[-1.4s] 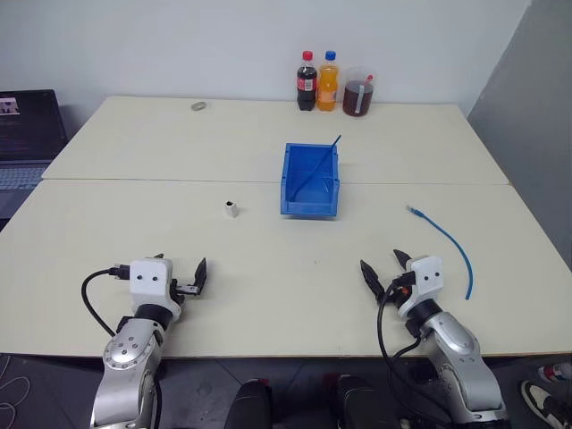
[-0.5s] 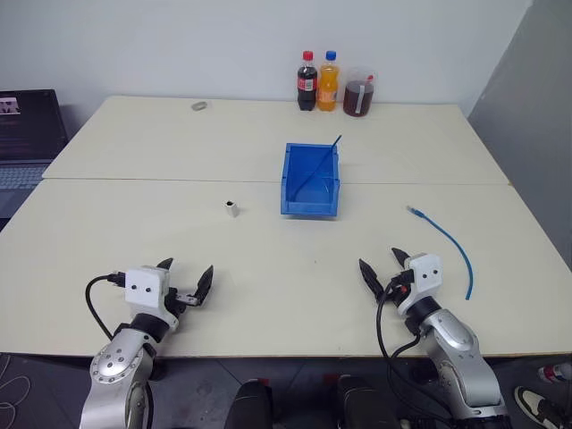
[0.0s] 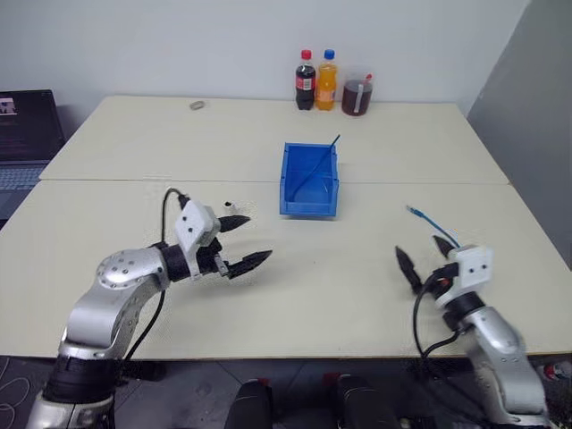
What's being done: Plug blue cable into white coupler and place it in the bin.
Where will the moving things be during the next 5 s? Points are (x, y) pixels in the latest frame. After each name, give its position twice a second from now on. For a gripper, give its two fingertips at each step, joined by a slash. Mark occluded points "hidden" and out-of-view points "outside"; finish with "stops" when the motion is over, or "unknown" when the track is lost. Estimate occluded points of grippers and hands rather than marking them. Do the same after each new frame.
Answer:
blue ethernet cable: (450, 245) (452, 244) (454, 244) (409, 248) (338, 260) (331, 264) (325, 268) (320, 270) (318, 265) (368, 213) (382, 194)
left gripper: (250, 218)/(273, 251) (266, 228)/(282, 265) (282, 237)/(292, 278) (254, 258)/(266, 295) (209, 281)/(227, 312) (226, 272)/(242, 299) (243, 262)/(257, 286) (258, 264)/(265, 277) (261, 269)/(264, 275) (290, 236)/(292, 242) (298, 222)/(301, 228)
right gripper: (396, 246)/(433, 235) (423, 248)/(445, 239) (450, 250)/(457, 242) (412, 249)/(413, 244) (340, 256)/(341, 250) (338, 278)/(340, 259) (337, 299)/(339, 267) (336, 304)/(340, 268) (334, 299)/(340, 264) (311, 269)/(325, 246) (294, 238)/(311, 223)

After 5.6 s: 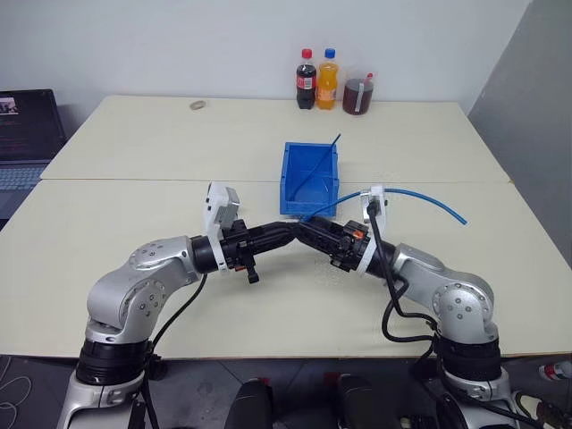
blue ethernet cable: (379, 198) (380, 193) (378, 196) (378, 200) (375, 200) (376, 201) (375, 203) (375, 205) (390, 220) (376, 239) (342, 246)
white coupler: hidden hidden (228, 210) (228, 210) (228, 210) (232, 208) (234, 208) (234, 207) (244, 252) (258, 270) (260, 273)
left gripper: (298, 225)/(299, 231) (293, 231)/(297, 238) (279, 246)/(287, 260) (225, 250)/(251, 270) (202, 223)/(231, 238) (225, 205)/(250, 220) (235, 200)/(258, 215) (242, 204)/(250, 209) (259, 250)/(264, 260) (276, 270)/(278, 281) (277, 273)/(279, 285)
right gripper: (291, 228)/(299, 220) (290, 227)/(294, 222) (286, 231)/(290, 226) (290, 235)/(294, 230) (287, 236)/(292, 231) (288, 237)/(292, 231) (289, 238)/(293, 232) (290, 240)/(294, 234) (301, 252)/(306, 246) (292, 265)/(295, 256) (271, 266)/(274, 257)

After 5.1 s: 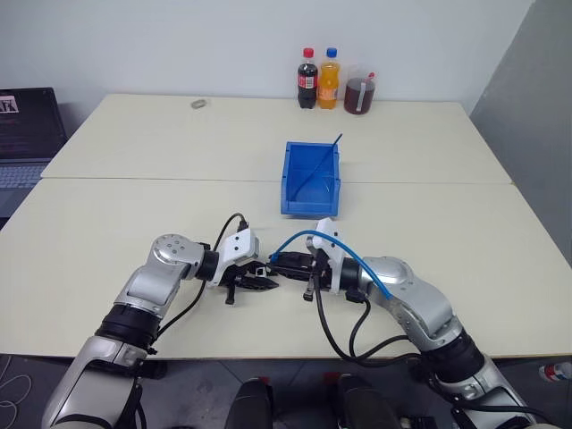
blue ethernet cable: (335, 247) (339, 248) (362, 248) (375, 251) (381, 255) (382, 255) (381, 253) (361, 258) (328, 267) (312, 272) (313, 278)
right gripper: (266, 265)/(270, 256) (272, 262)/(276, 254) (292, 259)/(296, 251) (302, 262)/(306, 254) (306, 266)/(310, 258) (307, 266)/(311, 258) (306, 264)/(309, 256) (292, 267)/(296, 258) (272, 273)/(275, 265) (263, 274)/(265, 266) (262, 276)/(265, 268)

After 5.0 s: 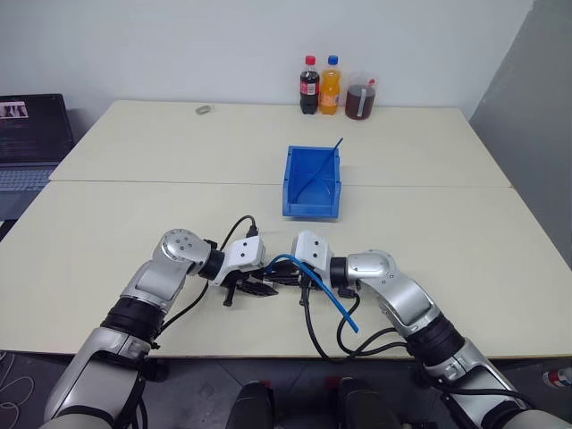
blue ethernet cable: (313, 278) (310, 277) (304, 285) (303, 290) (310, 291) (320, 285) (331, 275) (385, 188) (339, 123) (313, 142) (292, 147)
white coupler: (260, 280) (260, 281) (260, 284) (259, 287) (260, 288) (267, 287) (277, 285) (306, 203) (306, 161) (312, 191) (316, 200)
left gripper: (277, 282)/(279, 293) (277, 283)/(278, 294) (277, 285)/(278, 297) (277, 289)/(278, 301) (277, 290)/(278, 302) (270, 282)/(273, 303) (258, 267)/(263, 304) (256, 223)/(267, 257) (263, 186)/(282, 218) (251, 176)/(274, 205) (243, 173)/(269, 200)
right gripper: (262, 276)/(265, 268) (262, 279)/(265, 271) (262, 282)/(265, 274) (262, 285)/(265, 277) (263, 287)/(266, 279) (269, 284)/(272, 276) (275, 277)/(279, 270) (311, 194)/(315, 189) (307, 153)/(311, 147) (338, 172)/(349, 155) (362, 181)/(378, 154)

